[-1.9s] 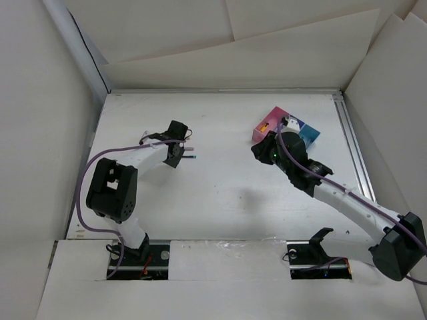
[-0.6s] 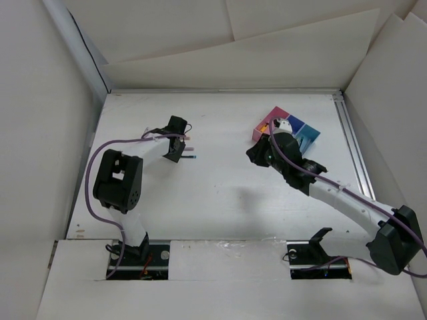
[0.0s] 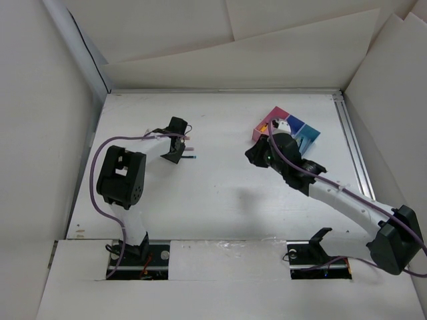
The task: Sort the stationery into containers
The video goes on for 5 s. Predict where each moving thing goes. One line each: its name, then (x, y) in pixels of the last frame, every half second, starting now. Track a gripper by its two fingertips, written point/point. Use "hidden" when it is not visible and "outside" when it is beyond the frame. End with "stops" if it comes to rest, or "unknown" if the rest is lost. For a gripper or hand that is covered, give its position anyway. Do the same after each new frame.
blue pen: (181, 157) (181, 155) (179, 157) (182, 159) (185, 160) (210, 159) (220, 157) (232, 161) (233, 159) (237, 154) (281, 141)
left gripper: (177, 164)/(183, 151) (176, 161)/(182, 149) (175, 160)/(179, 154) (178, 161)/(182, 155) (183, 160)/(185, 155) (209, 159)/(210, 157) (219, 157)/(221, 154) (231, 160)/(232, 157) (234, 159)/(235, 156) (230, 148)/(214, 131) (213, 151)/(205, 137)
right gripper: (245, 153)/(252, 163) (244, 154)/(251, 163) (246, 152)/(252, 162) (242, 154)/(250, 164) (238, 157)/(248, 166) (226, 165)/(238, 171) (222, 171)/(234, 177) (223, 173)/(234, 177) (227, 169)/(235, 173) (229, 164)/(236, 167) (274, 145)/(279, 150)

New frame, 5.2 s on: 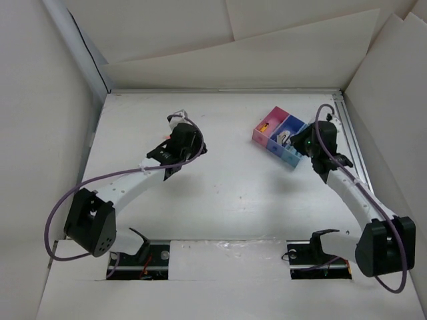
pink-purple highlighter: hidden (180, 150) (180, 150) (180, 150) (180, 150) (180, 150) (178, 153) (181, 158) (204, 166) (235, 169) (247, 173)
left gripper: (206, 152)/(202, 139) (190, 152)/(186, 138) (184, 156)/(186, 142) (178, 160)/(187, 146) (175, 161)/(187, 146) (176, 161)/(184, 146) (175, 162)/(181, 151) (179, 165)/(184, 158) (202, 172)/(206, 166) (235, 175)/(236, 171) (246, 179)/(248, 175)
right gripper: (291, 139)/(295, 144) (299, 143)/(303, 148) (290, 141)/(296, 148) (281, 139)/(288, 147) (269, 141)/(278, 151) (263, 145)/(272, 155) (263, 144)/(273, 154) (260, 145)/(270, 155) (251, 153)/(262, 161) (244, 158)/(256, 164) (240, 159)/(253, 165)

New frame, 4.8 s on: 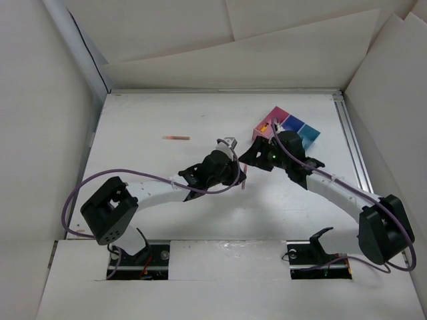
pink-purple highlighter: (245, 173) (251, 172) (258, 166) (282, 148) (302, 141) (301, 143) (301, 144) stops
left gripper: (244, 179)/(246, 176) (249, 178)/(251, 174) (253, 173)/(254, 167) (246, 163)/(237, 144) (203, 139)/(193, 123) (195, 140)/(188, 129) (194, 139)/(187, 129) (194, 139)/(187, 129) (191, 139)/(186, 129) (175, 153)/(186, 140) (170, 154)/(183, 135)
right gripper: (239, 159)/(252, 165) (242, 158)/(254, 165) (253, 157)/(260, 162) (282, 138)/(287, 145) (311, 132)/(314, 137) (307, 134)/(311, 139) (304, 135)/(308, 141) (300, 131)/(308, 144) (301, 120)/(309, 135) (300, 125)/(307, 139) (287, 126)/(294, 141)

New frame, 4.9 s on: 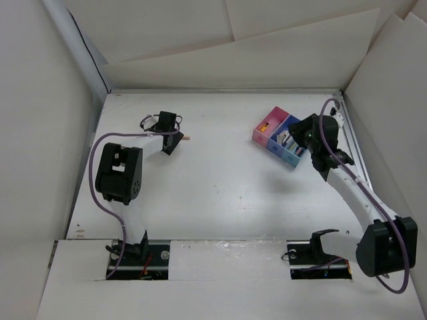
orange highlighter: (176, 138) (176, 138) (176, 137) (175, 137) (189, 144) (206, 154) (217, 159) (230, 162) (241, 165) (243, 167) (256, 156)
left gripper: (169, 155)/(183, 135) (173, 149)/(184, 129) (175, 146)/(183, 132) (177, 143)/(181, 136) (190, 151)/(194, 145) (206, 161)/(211, 156) (217, 164)/(221, 159) (229, 166)/(232, 162) (241, 168)/(243, 165) (241, 170)/(243, 167) (249, 164)/(229, 145)
right gripper: (288, 126)/(295, 141) (273, 130)/(282, 142) (274, 127)/(283, 140) (276, 125)/(284, 138) (267, 124)/(277, 136) (255, 125)/(266, 134) (249, 125)/(261, 135) (243, 138)/(254, 146) (238, 149)/(248, 157) (241, 153)/(248, 158) (256, 144)/(262, 150)

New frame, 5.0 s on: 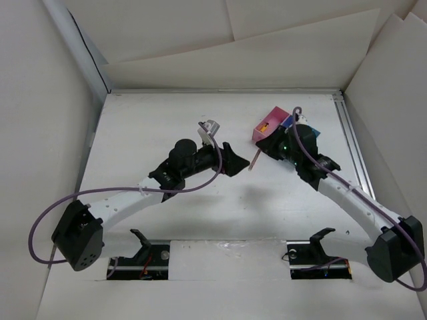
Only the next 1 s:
orange highlighter: (257, 156) (300, 137) (302, 140)
left gripper: (250, 163)/(229, 145) (237, 159)/(214, 143) (227, 158)/(202, 146)
right gripper: (256, 143)/(262, 150) (306, 129)/(309, 135) (308, 132)/(311, 137)

